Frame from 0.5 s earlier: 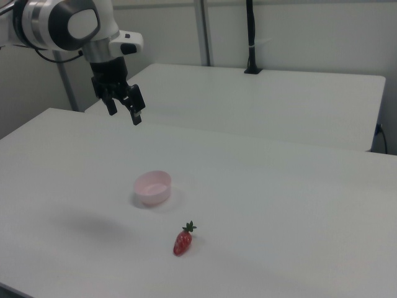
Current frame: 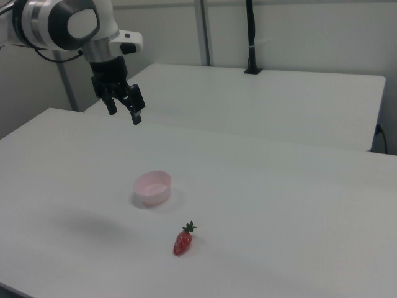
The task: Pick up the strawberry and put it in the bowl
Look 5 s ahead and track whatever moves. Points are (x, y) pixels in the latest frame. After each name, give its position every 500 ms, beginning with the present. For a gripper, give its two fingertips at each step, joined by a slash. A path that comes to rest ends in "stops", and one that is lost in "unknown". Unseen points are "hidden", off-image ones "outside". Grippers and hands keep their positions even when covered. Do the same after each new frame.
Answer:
red strawberry: (184, 240) (184, 240) (184, 240) (184, 240) (183, 240) (181, 241) (168, 204) (157, 177) (154, 183) (152, 189) (151, 191)
gripper: (138, 123)/(116, 114) (141, 126)/(115, 120) (170, 183)/(141, 180) (187, 229)/(164, 222) (195, 248)/(171, 239) (190, 248)/(180, 244) (189, 212)/(179, 207) (164, 180)/(156, 175) (166, 181)/(158, 175) (164, 171)/(150, 159) (136, 129)/(122, 118)

